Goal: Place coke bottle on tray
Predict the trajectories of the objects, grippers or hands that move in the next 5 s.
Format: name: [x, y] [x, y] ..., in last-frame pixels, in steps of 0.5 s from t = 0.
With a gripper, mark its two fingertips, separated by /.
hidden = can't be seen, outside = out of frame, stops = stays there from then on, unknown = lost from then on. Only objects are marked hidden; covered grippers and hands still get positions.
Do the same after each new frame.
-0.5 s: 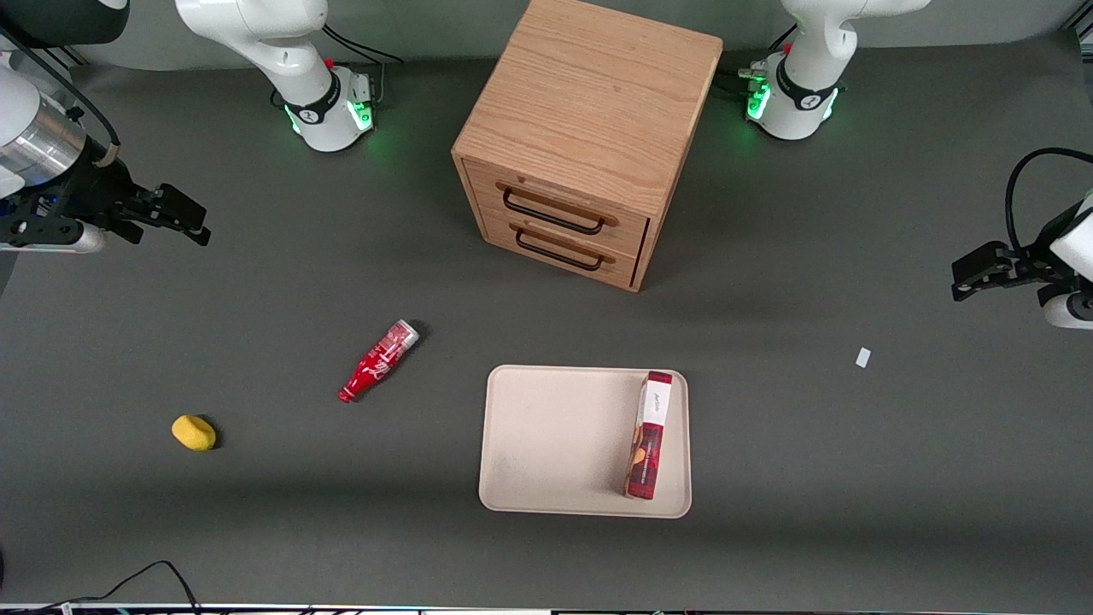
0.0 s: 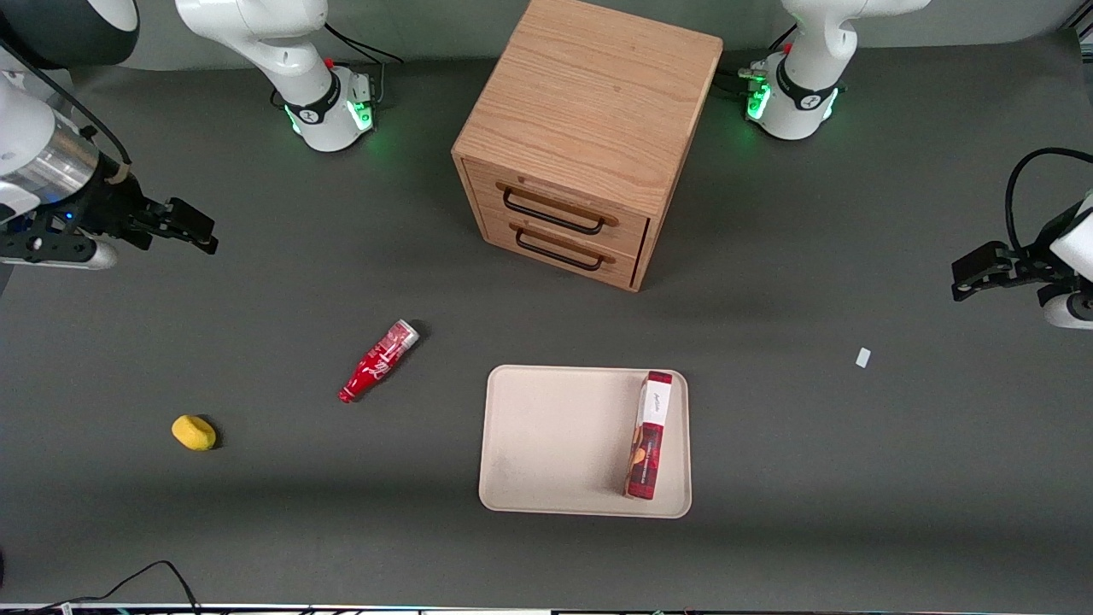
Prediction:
red coke bottle: [381, 359] [381, 359] [381, 359] [380, 360] [379, 361] [378, 363] [382, 378] [391, 406] [447, 429] [508, 442] [513, 439]
gripper: [152, 245]/[213, 248] [252, 297]/[303, 311] [358, 327]/[395, 355] [364, 336]/[395, 365] [374, 343]/[398, 366] [378, 347]/[395, 363] [365, 362]/[383, 378] [352, 390]/[380, 402] [454, 422]/[485, 424] [496, 430]/[523, 429] [499, 433]/[526, 432]

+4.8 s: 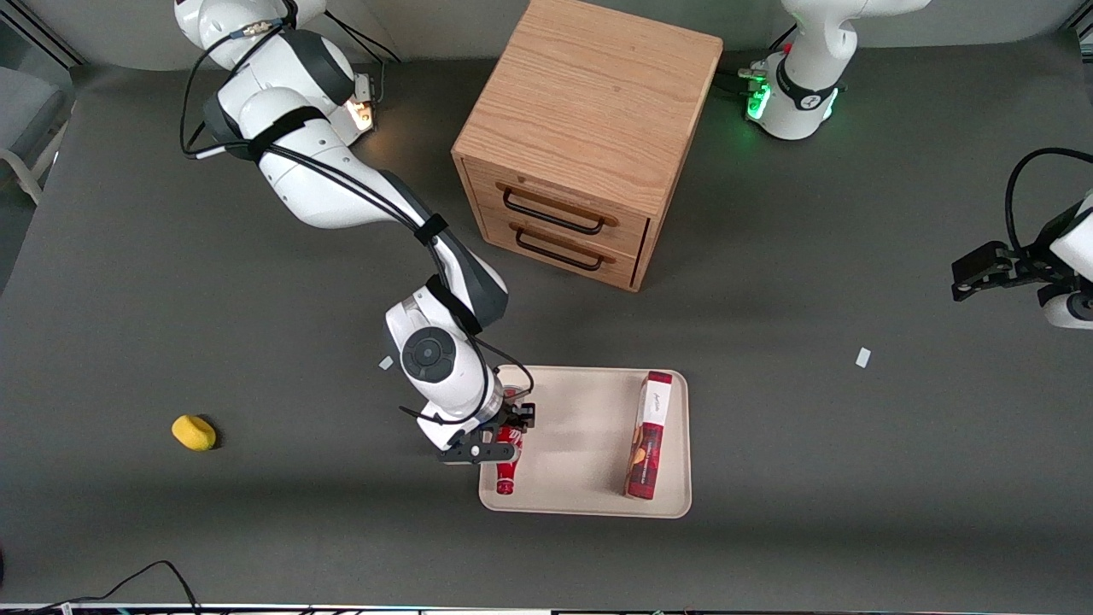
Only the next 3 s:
red coke bottle: [509, 439] [518, 440] [528, 440] [538, 441] [556, 441] [575, 441] [589, 441]
gripper: [497, 430]/[523, 429] [491, 434]/[534, 432] [487, 435]/[533, 434] [416, 455]/[466, 458] [267, 401]/[323, 406] [181, 304]/[242, 307] [144, 289]/[202, 293]

